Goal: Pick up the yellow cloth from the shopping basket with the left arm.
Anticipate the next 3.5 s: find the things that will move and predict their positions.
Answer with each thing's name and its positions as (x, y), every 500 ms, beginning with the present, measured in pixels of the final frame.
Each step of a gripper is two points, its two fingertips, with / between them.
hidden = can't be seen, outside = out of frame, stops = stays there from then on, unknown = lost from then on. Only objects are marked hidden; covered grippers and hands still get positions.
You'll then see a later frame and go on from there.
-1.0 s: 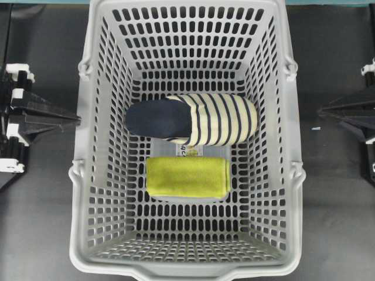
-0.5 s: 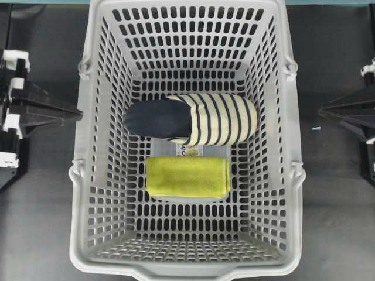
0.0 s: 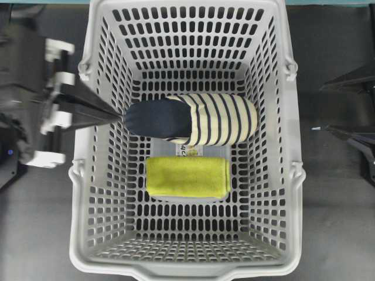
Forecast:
yellow cloth: (187, 177) (187, 177) (187, 177) (186, 176) (184, 173) (181, 171) (187, 158) (192, 146)
left gripper: (122, 115)/(121, 119) (162, 148)/(159, 156) (176, 150)/(172, 183) (181, 153)/(177, 190) (178, 158)/(175, 183) (175, 162)/(174, 176) (176, 148)/(175, 157) (177, 134)/(176, 143)

